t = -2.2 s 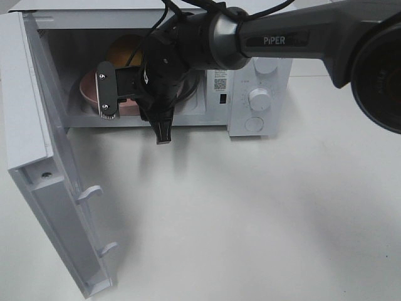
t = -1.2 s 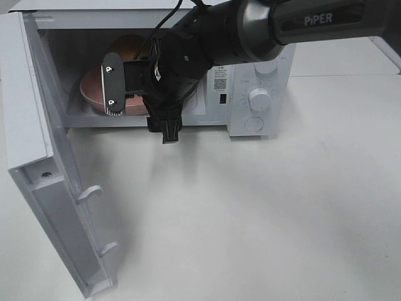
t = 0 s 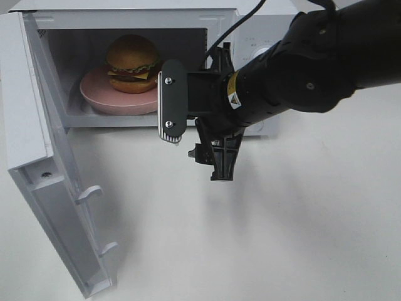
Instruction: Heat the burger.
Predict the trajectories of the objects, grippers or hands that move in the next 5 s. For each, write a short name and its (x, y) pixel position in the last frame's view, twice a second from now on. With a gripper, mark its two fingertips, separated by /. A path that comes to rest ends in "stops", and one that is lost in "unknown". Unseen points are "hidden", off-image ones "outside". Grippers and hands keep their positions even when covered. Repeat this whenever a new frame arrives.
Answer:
right gripper: (190, 85)/(190, 154) (246, 152)/(227, 180) (302, 220)/(264, 206) (378, 288)/(318, 243) (400, 300)/(382, 265) outside outside outside outside outside outside

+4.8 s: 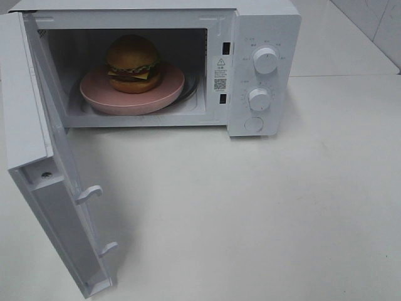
white microwave door: (50, 147) (50, 147) (50, 147) (50, 147) (50, 147) (50, 147) (50, 147) (50, 147) (56, 146) (72, 140) (99, 119)
left gripper: outside outside outside outside outside outside outside outside outside (42, 129)/(0, 127) (88, 115)/(37, 112)

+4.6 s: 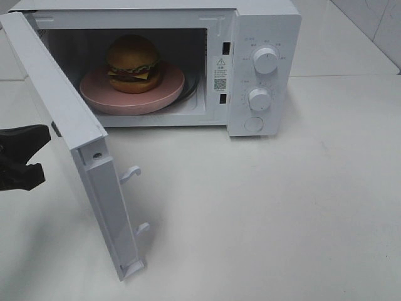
white microwave door: (76, 138) (105, 114) (127, 94) (129, 82) (129, 79) stops
left gripper: (48, 130)/(0, 128) (98, 111)/(46, 108) (140, 94)/(86, 90) (165, 64)/(117, 64) (199, 58)/(152, 60) (199, 62)/(153, 62) (209, 54)/(161, 54) (246, 105)/(212, 108) (227, 150)/(190, 146) (123, 153)/(65, 141) (31, 166)/(8, 158)

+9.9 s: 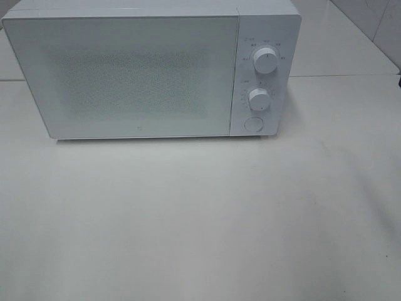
right gripper: outside outside outside (358, 132)/(294, 132) (343, 133)/(281, 133) (327, 129)/(270, 129) (312, 116)/(262, 115) (295, 103)/(252, 102) (281, 96)/(245, 94) (278, 97)/(244, 96) (274, 98)/(245, 97)

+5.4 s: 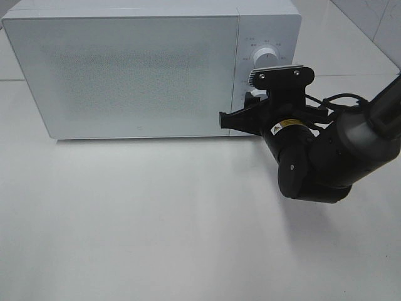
right gripper: (269, 98)/(249, 97) (269, 98)/(249, 96) (265, 103)/(253, 93) (261, 107)/(256, 91) (259, 110)/(259, 89) (259, 110)/(259, 89) (259, 110)/(259, 89) (258, 112)/(259, 89) (262, 118)/(262, 84) (267, 125)/(267, 79) (258, 109)/(263, 87)

